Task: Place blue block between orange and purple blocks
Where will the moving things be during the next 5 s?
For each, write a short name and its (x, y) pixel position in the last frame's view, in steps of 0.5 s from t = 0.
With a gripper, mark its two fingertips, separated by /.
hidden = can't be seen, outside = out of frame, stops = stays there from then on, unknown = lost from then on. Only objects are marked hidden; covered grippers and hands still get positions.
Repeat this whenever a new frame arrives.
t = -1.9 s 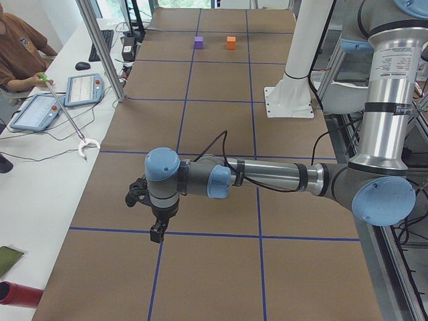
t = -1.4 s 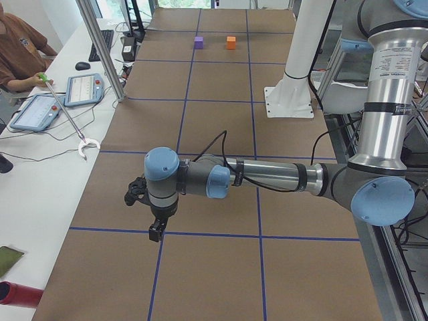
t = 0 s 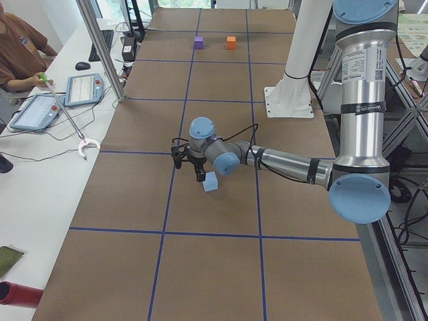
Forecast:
light blue block: (210, 181) (210, 181) (210, 181) (210, 181) (209, 177) (203, 152) (201, 131) (203, 116) (205, 100) (207, 93) (208, 94)
robot's left gripper: (198, 180)/(193, 163) (207, 183)/(202, 167) (212, 186)/(208, 171) (214, 189)/(210, 174) (213, 187)/(210, 176) (209, 167)/(207, 158) (206, 120)/(205, 112) (211, 97)/(211, 90) (207, 94)/(207, 88) (210, 98)/(210, 92) (209, 99)/(209, 89)
robot's right gripper: (215, 4)/outside (215, 4)/outside (215, 4)/outside (215, 4)/outside (215, 4)/outside (215, 4)/outside (217, 4)/(216, 0) (217, 4)/(216, 0) (216, 4)/outside (216, 3)/outside outside

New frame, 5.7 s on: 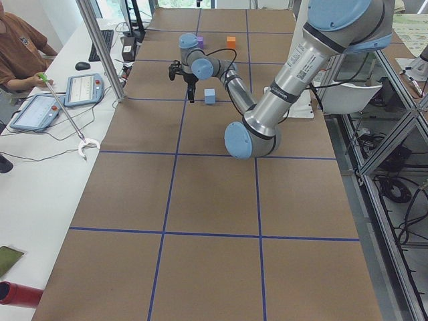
light blue block: (210, 96) hidden hidden hidden hidden hidden hidden hidden hidden hidden (206, 44)
robot's left gripper: (192, 103)/(194, 91) (186, 132)/(191, 119) (181, 145)/(188, 131) (180, 146)/(187, 133) (180, 147)/(186, 134) (180, 149)/(186, 135) (180, 150)/(186, 136) (180, 150)/(186, 136) (178, 149)/(185, 135) (173, 156)/(182, 143) (175, 169)/(184, 155)
robot's right gripper: (199, 7)/(201, 2) (204, 37)/(205, 30) (204, 70)/(204, 62) (205, 87)/(203, 78) (206, 93)/(204, 83) (208, 98)/(206, 88) (209, 100)/(207, 90) (210, 100)/(209, 93) (208, 92)/(208, 86) (204, 64)/(204, 59) (206, 46)/(206, 41)

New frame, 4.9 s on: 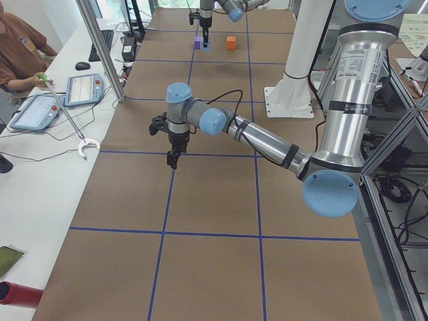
light blue block: (205, 45) (208, 37) (212, 38) (215, 40) (217, 42) stops
robot's left gripper: (174, 168)/(183, 153) (177, 174)/(186, 159) (177, 174)/(186, 159) (177, 174)/(186, 159) (177, 174)/(186, 159) (177, 175)/(186, 159) (177, 175)/(186, 160) (177, 175)/(185, 160) (166, 187)/(178, 171) (164, 237)/(177, 216) (167, 249)/(180, 226)
robot's right gripper: (205, 48)/(205, 43) (209, 39)/(209, 34) (212, 39)/(212, 35) (216, 41)/(216, 37) (217, 44)/(217, 40) (217, 45)/(217, 40) (216, 44)/(217, 37) (215, 36)/(216, 29) (215, 14)/(213, 7) (219, 3)/outside (221, 3)/outside

